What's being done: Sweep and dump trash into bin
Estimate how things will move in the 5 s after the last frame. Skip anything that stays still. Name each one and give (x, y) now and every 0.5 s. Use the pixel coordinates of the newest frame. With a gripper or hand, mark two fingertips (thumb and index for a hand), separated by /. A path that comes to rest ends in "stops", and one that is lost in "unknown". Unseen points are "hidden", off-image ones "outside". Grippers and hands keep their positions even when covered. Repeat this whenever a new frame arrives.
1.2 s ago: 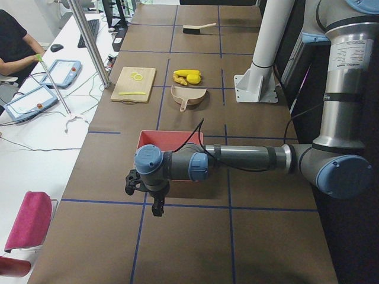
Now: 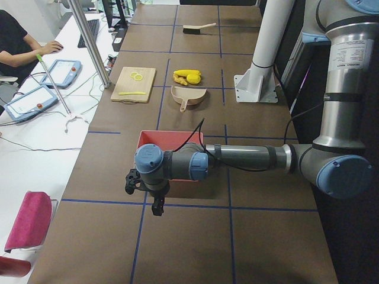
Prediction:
robot's left gripper: (162, 211)/(166, 189) (161, 211)/(166, 189) (162, 211)/(166, 190) (162, 212)/(166, 190) (160, 209)/(164, 187) (148, 184)/(156, 165) (153, 148)/(163, 133) (159, 116)/(170, 105) (159, 105)/(171, 96) stops
robot's right gripper: outside outside outside outside outside (187, 1)/outside (184, 3)/outside (184, 7)/(184, 3) (189, 11)/(191, 7) (200, 19)/(202, 15) (204, 25)/(206, 20)

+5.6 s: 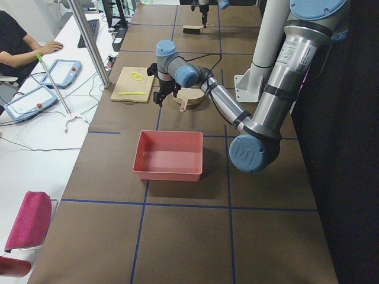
hand on the right: (55, 43)/(62, 44) (55, 43)/(62, 45) (56, 43)/(63, 45) (56, 43)/(63, 45) (56, 43)/(63, 45) (56, 43)/(63, 45) (56, 43)/(63, 45) (56, 43)/(63, 45) (56, 43)/(63, 45) (52, 42)/(59, 44) (41, 38)/(47, 41)
robot's left gripper: (161, 106)/(174, 98) (162, 106)/(175, 98) (162, 106)/(175, 98) (164, 105)/(177, 97) (171, 98)/(187, 93) (179, 94)/(195, 92) (172, 98)/(187, 99) (175, 102)/(189, 102) (173, 103)/(188, 104) (177, 106)/(191, 107) (178, 108)/(190, 109)

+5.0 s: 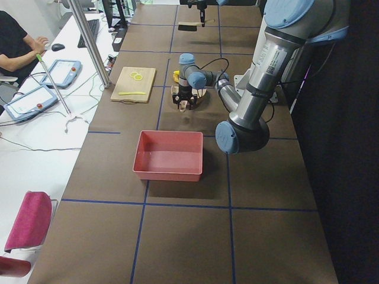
hand brush with black bristles: (191, 26) (191, 26) (191, 27) (191, 35) (192, 43) (192, 51) (193, 59) (192, 65) (190, 70) (189, 74) (189, 77)
yellow corn cob: (187, 73) (187, 73) (187, 73) (187, 73) (187, 73) (187, 73) (187, 73) (186, 75) (185, 77) (185, 80) (184, 83)
yellow toy potato: hidden hidden (194, 79) (194, 79) (194, 79) (194, 79) (194, 79) (193, 80) (193, 82) (193, 85) (194, 87)
toy ginger root: (179, 80) (179, 80) (179, 80) (179, 80) (179, 80) (179, 80) (179, 80) (178, 81) (177, 83) (176, 85) (176, 87)
robot's right gripper: (204, 27)/(204, 26) (204, 27)/(205, 26) (204, 27)/(204, 26) (204, 37)/(204, 35) (203, 44)/(204, 43) (206, 51)/(206, 49) (209, 58)/(209, 56) (209, 64)/(209, 62) (207, 71)/(207, 68) (205, 76)/(205, 73) (205, 77)/(205, 75)

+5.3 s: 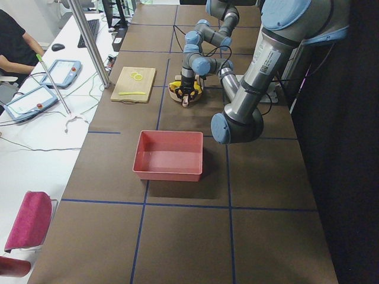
beige dustpan: (185, 93) (186, 93) (186, 93) (186, 93) (187, 92) (188, 91) (189, 91) (189, 92) (188, 89) (186, 86) (175, 81)
hand brush with black bristles: (188, 79) (188, 80) (187, 81) (187, 83) (186, 80) (185, 78) (185, 76) (183, 72) (180, 62) (177, 52) (173, 39)
yellow corn cob: (184, 84) (184, 85) (185, 87) (185, 88) (185, 87) (186, 86) (187, 85) (188, 86) (186, 83) (183, 80) (172, 74)
toy ginger root: (176, 89) (177, 90) (178, 91) (179, 92) (180, 91) (181, 90) (181, 90) (182, 90) (181, 88) (178, 86) (168, 82)
robot's left gripper: (183, 105)/(188, 105) (183, 104)/(188, 105) (183, 105)/(189, 105) (184, 105)/(189, 105) (185, 102)/(190, 103) (185, 103)/(190, 103) (187, 103)/(192, 103) (188, 105)/(193, 105) (189, 102)/(194, 102) (187, 100)/(192, 99) (179, 95)/(184, 94)
robot's right gripper: (206, 79)/(205, 77) (204, 83)/(204, 81) (204, 84)/(204, 81) (204, 83)/(203, 81) (202, 81)/(202, 78) (202, 78)/(202, 76) (202, 76)/(202, 74) (201, 72)/(201, 70) (199, 62)/(198, 60) (193, 54)/(193, 53) (189, 42)/(190, 40)

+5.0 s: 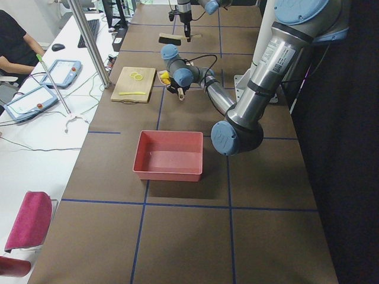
beige dustpan: (175, 81) (168, 80) (162, 81) (159, 103) (156, 125) (154, 147) (154, 155) (155, 159) (158, 152) (160, 152) (162, 152)
hand brush with black bristles: (174, 39) (172, 28) (171, 17) (176, 16) (180, 14) (184, 13) (188, 14) (190, 17) (193, 22) (194, 23) (194, 25)
yellow corn cob: (172, 74) (164, 72) (156, 72) (152, 95) (149, 117) (146, 140) (150, 147) (149, 148) (148, 138) stops
yellow toy potato: hidden hidden (170, 74) (168, 96) (166, 118) (163, 140) (166, 148) (165, 151) (166, 135) hidden hidden
toy ginger root: (168, 82) (162, 81) (156, 82) (154, 105) (152, 129) (150, 153) (151, 158) (150, 158) (159, 140) (156, 147) (152, 156)
robot's left gripper: (179, 95)/(184, 94) (177, 91)/(183, 89) (176, 96)/(182, 92) (173, 119)/(178, 114) (181, 141)/(185, 136) (181, 160)/(185, 155) (181, 167)/(186, 163) (179, 170)/(185, 168) (179, 162)/(186, 160) (182, 162)/(188, 161) (182, 160)/(189, 159)
robot's right gripper: (190, 42)/(190, 40) (187, 28)/(187, 26) (186, 20)/(186, 18) (189, 15)/(189, 14) (194, 14)/(194, 12) (198, 14)/(198, 13) (201, 15)/(201, 14) (204, 17)/(204, 16) (206, 21)/(206, 20) stops

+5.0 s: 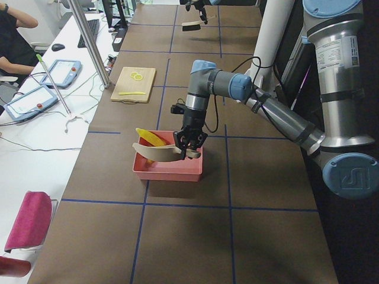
beige dustpan: (162, 152) (163, 147) (163, 141) (162, 129) (162, 118) (163, 111) (168, 104) (176, 98) (185, 92) (185, 94) (184, 96)
hand brush with black bristles: (194, 25) (193, 28) (191, 30) (192, 32) (193, 34) stops
robot's left gripper: (182, 160)/(189, 159) (182, 157)/(189, 156) (183, 149)/(190, 149) (181, 138)/(188, 137) (179, 130)/(186, 129) (179, 128)/(186, 127) (180, 114)/(187, 113) (184, 106)/(190, 105) (186, 104)/(192, 104) (182, 105)/(188, 105) (182, 108)/(187, 109)
robot's right gripper: (207, 24)/(208, 23) (206, 27)/(206, 26) (204, 31)/(204, 29) (205, 33)/(205, 31) (206, 34)/(206, 33) (206, 36)/(206, 31) (200, 31)/(200, 25) (189, 22)/(190, 17) (183, 15)/(185, 11) stops

